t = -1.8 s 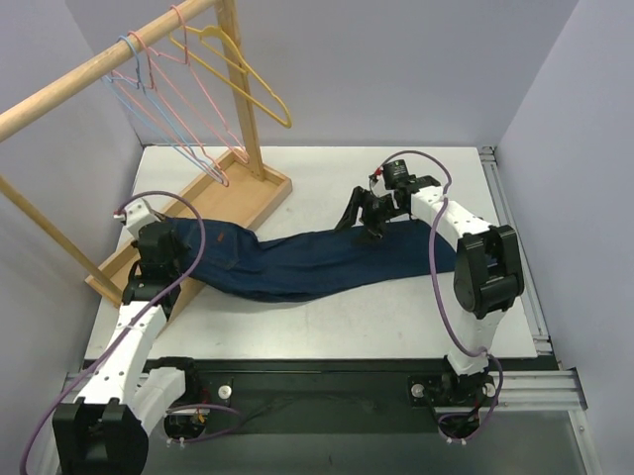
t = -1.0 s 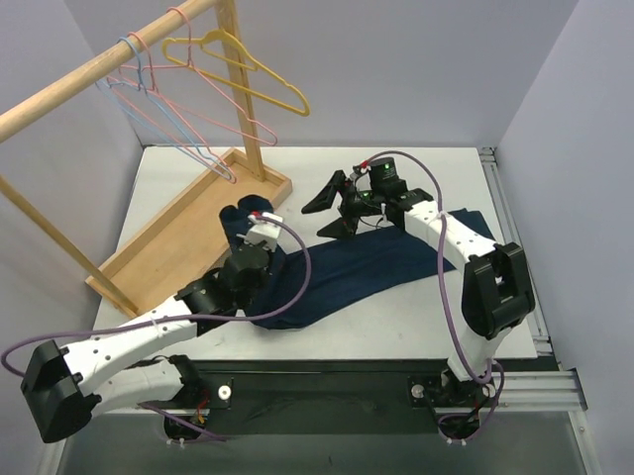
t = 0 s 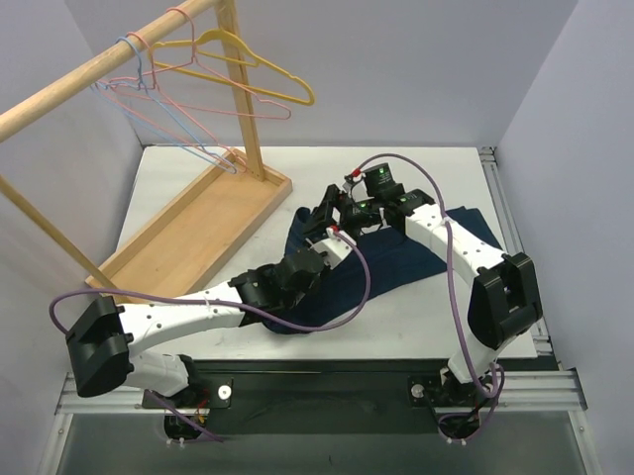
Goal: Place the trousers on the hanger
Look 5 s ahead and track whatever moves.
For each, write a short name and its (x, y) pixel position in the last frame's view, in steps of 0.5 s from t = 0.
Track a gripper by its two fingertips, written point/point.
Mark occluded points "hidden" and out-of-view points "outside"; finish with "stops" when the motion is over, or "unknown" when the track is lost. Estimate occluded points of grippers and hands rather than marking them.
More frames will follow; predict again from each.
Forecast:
dark blue denim trousers: (365, 265) (367, 265) (374, 256) (385, 255) (398, 247) (398, 247) (393, 246) (357, 240) (342, 228) (358, 225) (374, 229)
robot's left gripper: (317, 254)/(321, 257) (316, 254)/(336, 276) (282, 235)/(318, 252) (262, 257)/(294, 262) (287, 273)/(312, 277) (309, 269)/(323, 269) (320, 266)/(320, 266) (257, 257)/(270, 253) (243, 257)/(264, 253) (243, 257)/(264, 253) (271, 266)/(292, 263)
robot's right gripper: (302, 235)/(318, 251) (316, 253)/(317, 254) (359, 229)/(361, 230) (404, 233)/(406, 232) (413, 221)/(415, 220) (412, 224)/(414, 223) (405, 223)/(407, 223) (345, 229)/(347, 229) (329, 186)/(331, 185) (365, 171)/(367, 170) (399, 180)/(401, 179)

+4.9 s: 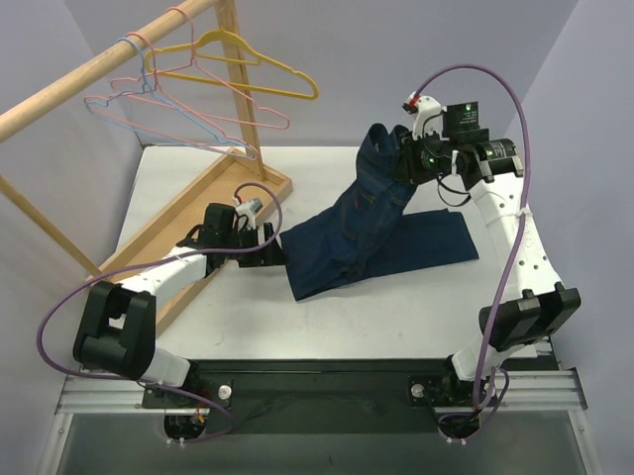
dark blue denim trousers: (372, 228) (380, 233) (388, 237) (391, 241) (353, 248) (345, 232) (349, 226) (366, 220) (381, 224) (384, 237) (384, 245)
robot's left gripper: (268, 263)/(289, 261) (279, 264)/(299, 261) (293, 259)/(308, 256) (314, 259)/(314, 259) (268, 257)/(283, 252) (253, 260)/(273, 255) (249, 263)/(270, 257) (249, 262)/(270, 257) (262, 254)/(282, 249) (277, 249)/(297, 245) (280, 242)/(300, 238)
robot's right gripper: (394, 175)/(396, 174) (418, 194)/(420, 193) (424, 201)/(426, 200) (422, 208)/(424, 207) (367, 216)/(369, 216) (361, 184)/(363, 184) (372, 177)/(374, 177) (395, 170)/(397, 170) (414, 179)/(416, 179) (444, 213)/(482, 212) (429, 208)/(462, 211)

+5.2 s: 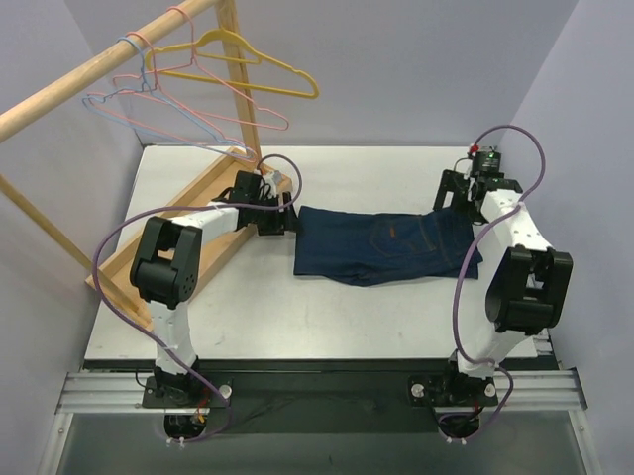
robot's left gripper: (284, 233)/(303, 230) (294, 221)/(312, 216) (295, 220)/(314, 215) (293, 235)/(312, 231) (257, 245)/(281, 243) (208, 226)/(237, 221) (162, 164)/(191, 149) (171, 138)/(193, 119) (169, 124)/(189, 107) (177, 113)/(184, 107) (181, 110)/(182, 109)
robot's right gripper: (437, 210)/(467, 217) (446, 219)/(461, 225) (462, 230)/(475, 235) (436, 227)/(457, 234) (426, 247)/(441, 258) (424, 246)/(441, 258) (421, 247)/(438, 258) (418, 247)/(435, 258) (417, 247)/(433, 258) stops

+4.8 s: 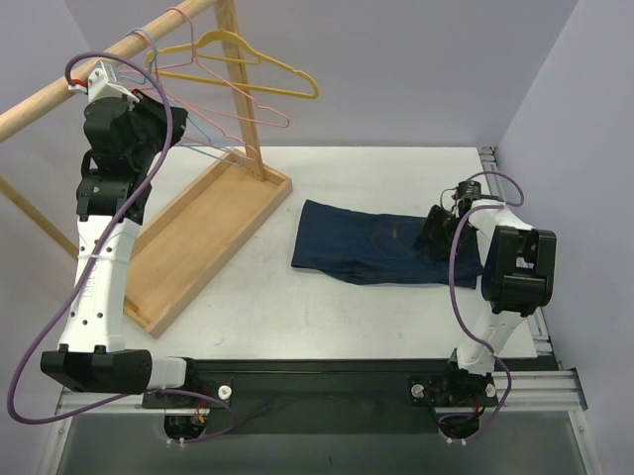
blue wire hanger: (164, 111) (165, 104) (162, 119) (170, 162) (209, 211) (278, 240) (303, 233) (313, 229) (321, 227) (349, 224) (358, 231)
robot's left gripper: (180, 112)/(182, 110) (182, 108)/(184, 106) (174, 106)/(176, 105) (195, 170)/(196, 169) (229, 218)/(230, 217) (294, 250)/(296, 250) (310, 236)/(312, 235) (322, 235)/(323, 235) (328, 234)/(330, 234) (297, 234)/(321, 229) (277, 232)/(296, 227)
robot's right gripper: (415, 247)/(432, 258) (413, 248)/(430, 258) (413, 247)/(430, 258) (415, 242)/(433, 252) (394, 200)/(414, 205) (324, 223)/(340, 220) (311, 216)/(329, 211) (304, 199)/(325, 194) (310, 193)/(310, 193) (348, 188)/(349, 188) (357, 198)/(357, 198)

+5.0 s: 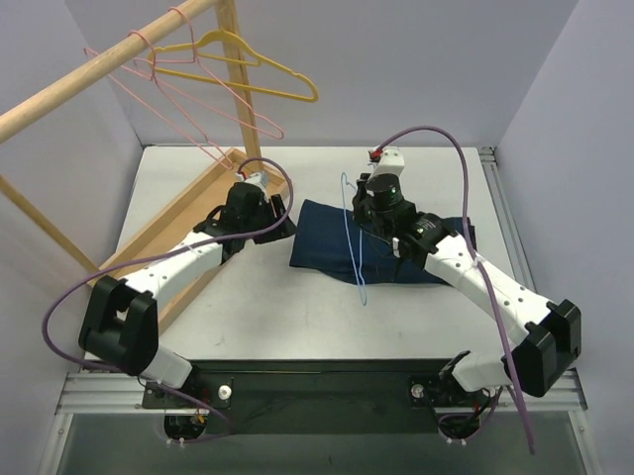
dark blue denim trousers: (382, 246) (382, 246) (382, 246) (373, 242) (356, 237) (356, 242) (357, 246) stops
blue wire hanger: (358, 232) (358, 234) (359, 234) (366, 230) (368, 225) (371, 222) (376, 229) (378, 235) (375, 237) (372, 237) (364, 237)
robot's left gripper: (278, 233)/(296, 228) (288, 233)/(299, 231) (293, 236)/(302, 235) (309, 225)/(309, 225) (309, 190)/(309, 190) (358, 213)/(358, 213) (375, 226)/(375, 226) (366, 238)/(378, 241) (359, 231)/(372, 235) (363, 242)/(377, 246) (374, 251)/(374, 251)
robot's right gripper: (356, 199)/(357, 199) (355, 206)/(356, 206) (357, 205)/(358, 205) (373, 203)/(374, 203) (368, 192)/(369, 192) (374, 188)/(375, 188) (376, 192)/(377, 192) (373, 214)/(374, 214) (372, 216)/(373, 216) stops

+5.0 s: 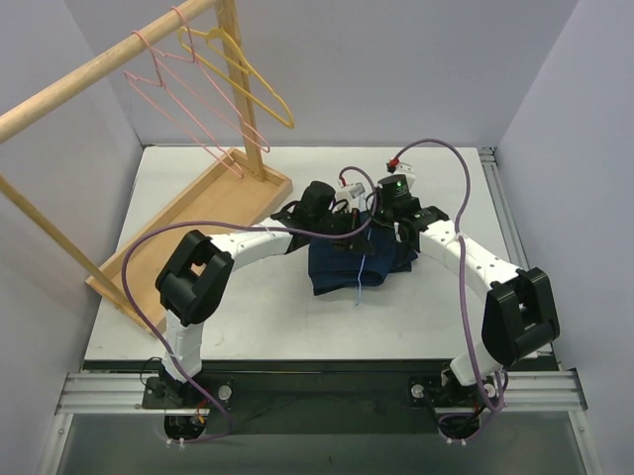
dark blue denim trousers: (359, 250) (359, 250) (359, 250) (357, 247) (367, 230) (370, 230) (369, 234) (354, 238) (310, 250) (259, 251) (221, 226)
blue wire hanger: (364, 237) (359, 235) (352, 235) (343, 235) (336, 228) (331, 229) (331, 228) (322, 229) (286, 237) (237, 229) (190, 189)
robot's left gripper: (374, 251)/(374, 251) (363, 248)/(363, 248) (354, 247)/(355, 247) (349, 248)/(349, 248) (339, 241)/(339, 241) (330, 243)/(330, 243) (333, 242)/(333, 242) (342, 245)/(342, 245) (302, 256)/(302, 256) (239, 258)/(240, 258) (196, 205)/(196, 205)
robot's right gripper: (367, 218)/(368, 218) (360, 234)/(384, 238) (370, 250)/(396, 257) (361, 266)/(373, 271) (367, 222)/(367, 222) (385, 226)/(385, 226) (392, 227)/(420, 235) (400, 229)/(430, 238) (400, 229)/(430, 238) (397, 226)/(426, 237) (395, 226)/(424, 237)

